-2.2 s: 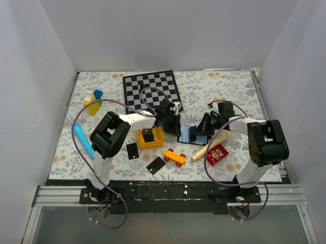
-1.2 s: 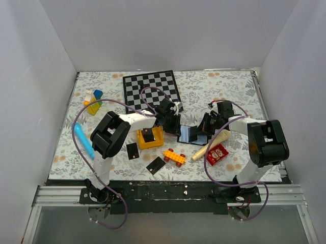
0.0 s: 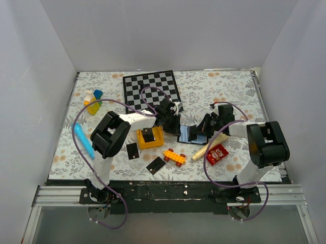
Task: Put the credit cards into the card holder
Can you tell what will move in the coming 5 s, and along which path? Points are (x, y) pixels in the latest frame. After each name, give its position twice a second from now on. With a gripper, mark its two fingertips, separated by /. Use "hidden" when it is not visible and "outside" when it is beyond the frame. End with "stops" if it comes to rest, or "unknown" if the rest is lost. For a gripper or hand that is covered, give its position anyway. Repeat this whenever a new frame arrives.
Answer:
robot's right gripper: (193, 132)/(193, 132) (191, 131)/(191, 131) (192, 131)/(192, 131) (192, 131)/(192, 131) (194, 131)/(194, 131) (195, 131)/(195, 131) (195, 131)/(195, 131) (190, 131)/(190, 131) (188, 131)/(188, 131) (187, 132)/(191, 134) (194, 133)/(199, 135)

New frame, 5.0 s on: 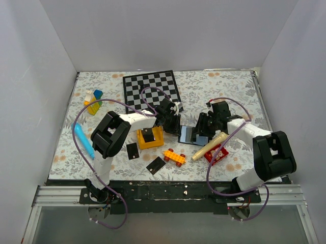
robot's left gripper: (179, 135)/(181, 135) (179, 135)/(181, 135) (179, 135)/(181, 135) (179, 135)/(181, 135) (177, 140)/(178, 140) (176, 139)/(177, 139) (183, 137)/(184, 137) (185, 139)/(186, 139) stops
robot's right gripper: (193, 133)/(199, 134) (199, 135)/(199, 135) (195, 134)/(195, 134) (192, 135)/(192, 135) (193, 129)/(194, 130) (200, 130)/(204, 131) (199, 134)/(201, 134) (197, 136)/(198, 136) (190, 134)/(192, 135) (188, 132)/(190, 132) (199, 131)/(201, 132)

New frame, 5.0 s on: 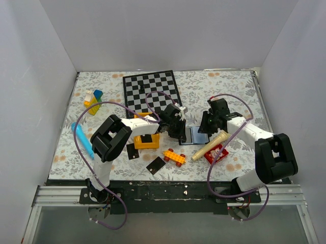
robot's left gripper: (184, 140)/(186, 140) (184, 140)/(186, 140) (185, 139)/(186, 140) (192, 138)/(193, 139) (191, 141)/(192, 142) (191, 141)/(192, 141) (191, 141)/(192, 141) (191, 141)/(192, 141) (186, 137)/(187, 137) (179, 130)/(181, 130) (174, 129)/(175, 129)
robot's right gripper: (199, 131)/(201, 131) (196, 136)/(196, 136) (189, 135)/(189, 135) (189, 136)/(189, 136) (190, 135)/(190, 135) (197, 129)/(197, 129) (201, 135)/(201, 135) (199, 137)/(199, 137) (195, 134)/(195, 134) (190, 136)/(190, 136) (186, 136)/(186, 136)

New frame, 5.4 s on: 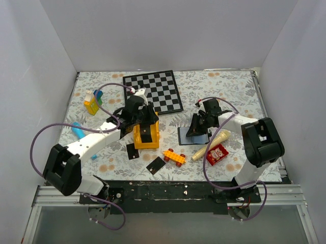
robot's left gripper: (156, 119)/(159, 118) (134, 133)/(139, 131) (130, 135)/(135, 132) (143, 150)/(148, 149) (146, 157)/(148, 157) (148, 163)/(149, 163) (152, 165)/(152, 165) (151, 173)/(152, 173) (145, 166)/(147, 166) (145, 168)/(145, 168) (151, 171)/(152, 171)
robot's right gripper: (186, 135)/(187, 135) (168, 141)/(171, 139) (159, 158)/(163, 155) (159, 161)/(162, 158) (161, 162)/(164, 160) (164, 166)/(164, 166) (162, 169)/(162, 169) (159, 166)/(159, 166) (162, 164)/(162, 164) (165, 165)/(165, 165) (160, 164)/(160, 164)

